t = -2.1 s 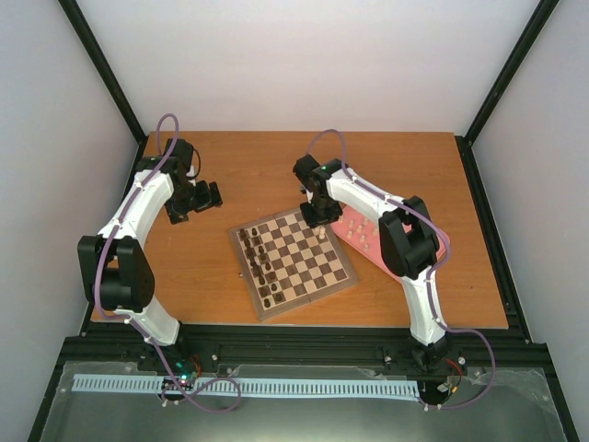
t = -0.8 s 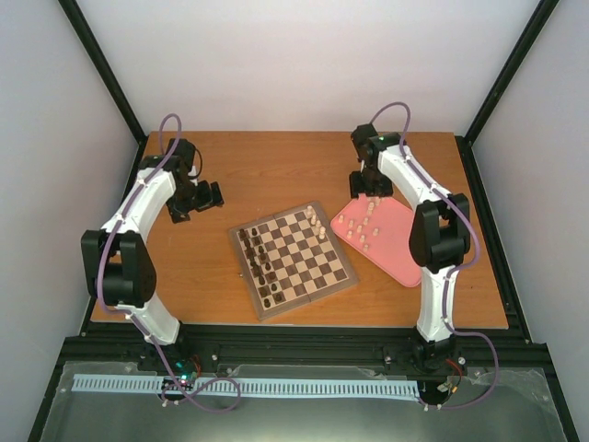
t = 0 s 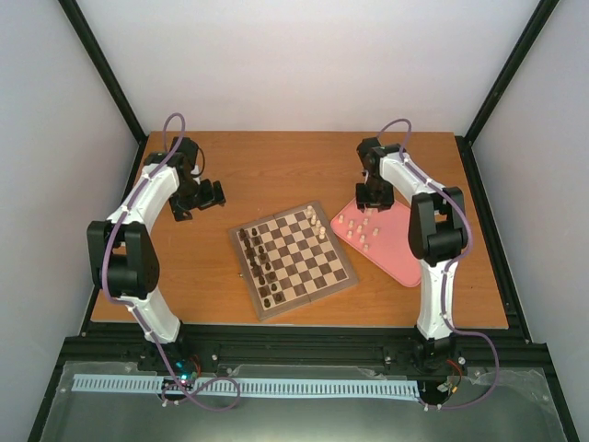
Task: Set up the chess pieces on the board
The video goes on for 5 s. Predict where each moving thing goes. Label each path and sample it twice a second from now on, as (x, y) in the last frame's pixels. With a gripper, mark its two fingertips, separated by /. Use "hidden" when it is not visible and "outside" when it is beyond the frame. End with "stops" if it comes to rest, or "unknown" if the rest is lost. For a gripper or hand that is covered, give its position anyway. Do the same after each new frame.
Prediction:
tall white chess piece: (370, 209) (370, 209) (370, 208) (358, 218) (346, 228) (335, 237) (330, 237) (328, 241) stops
robot's right gripper: (363, 211)/(378, 211) (364, 210)/(375, 210) (368, 209)/(372, 209) (369, 196)/(373, 196) (344, 225)/(348, 225) (333, 235)/(337, 234) (329, 236)/(333, 235) (325, 242)/(329, 241) (325, 244)/(330, 243) (319, 247)/(333, 243) (316, 228)/(343, 219)

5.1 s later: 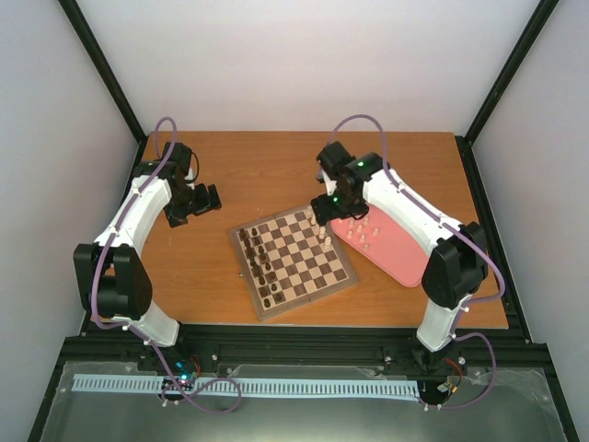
white pawn: (341, 219) (341, 219) (341, 219) (340, 215) (338, 206) (335, 197) hidden hidden (300, 216) stops
robot's right gripper: (319, 221)/(346, 213) (332, 206)/(352, 202) (334, 215)/(348, 211) (336, 221)/(347, 218) (338, 220)/(343, 219) (338, 208)/(342, 207) (301, 188)/(304, 187) (298, 210)/(301, 209) stops

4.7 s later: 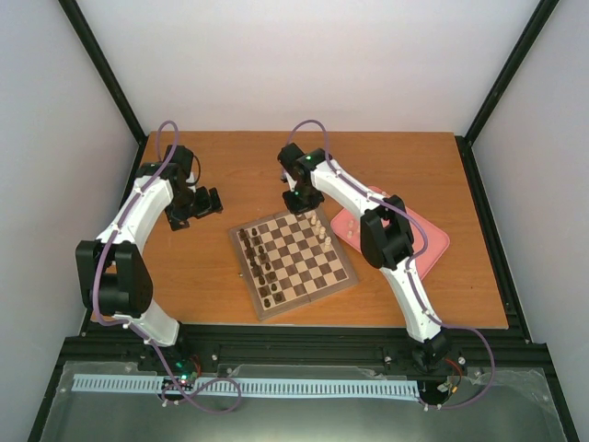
robot's right gripper: (297, 214)/(300, 212) (296, 215)/(303, 212) (292, 215)/(301, 211) (316, 192)/(329, 188) (346, 221)/(358, 219) (346, 224)/(357, 221) (347, 224)/(355, 223) (350, 220)/(353, 219) (318, 195)/(320, 194) (302, 213)/(304, 212) (300, 220)/(302, 219)

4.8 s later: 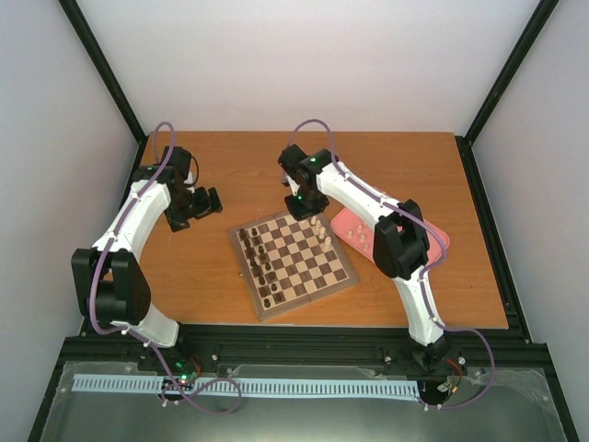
robot's right gripper: (301, 218)/(303, 217) (300, 224)/(303, 223) (301, 222)/(304, 221) (301, 223)/(306, 221) (296, 221)/(306, 216) (308, 194)/(319, 190) (364, 218)/(372, 217) (362, 219)/(370, 219) (365, 221)/(370, 221) (366, 218)/(369, 218) (321, 202)/(324, 202)

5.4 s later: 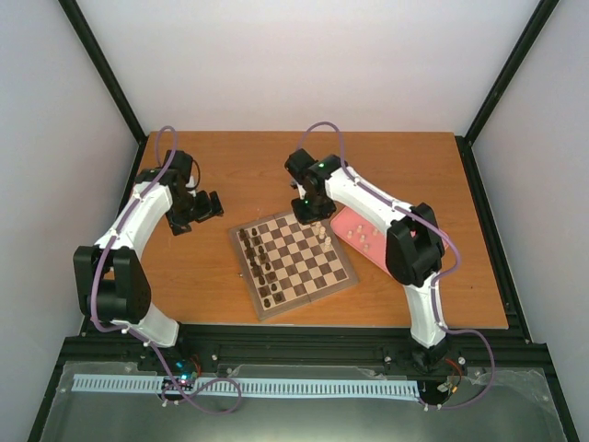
white pawn: (375, 231) hidden hidden hidden hidden (375, 231) (376, 231) (377, 232) (378, 227) (376, 213) (354, 222)
robot's right gripper: (307, 222)/(310, 221) (304, 231)/(307, 231) (306, 233)/(309, 232) (305, 233)/(310, 231) (297, 230)/(308, 225) (335, 207)/(350, 204) (373, 229)/(385, 230) (372, 230)/(381, 231) (376, 232)/(382, 233) (376, 216)/(379, 216) (305, 219)/(308, 218)

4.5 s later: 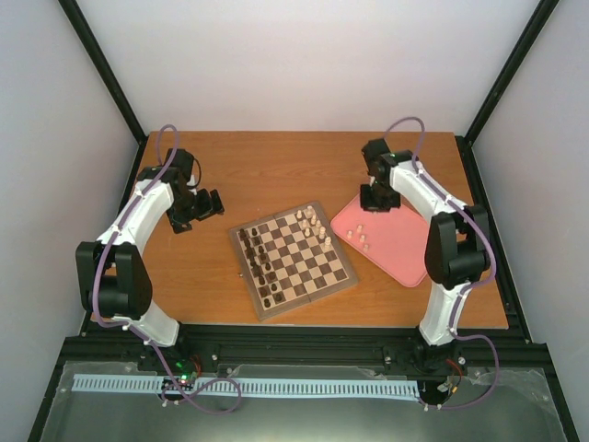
white pawn: (375, 212) (352, 223) (329, 234) (310, 243) stops
robot's right gripper: (372, 210)/(375, 210) (305, 222)/(308, 221) (308, 241)/(311, 240) (309, 243)/(312, 242) (311, 243)/(313, 241) (310, 242)/(315, 240) (304, 238)/(313, 235) (338, 204)/(352, 201) (356, 221)/(366, 220) (356, 227)/(365, 226) (358, 228)/(361, 228)

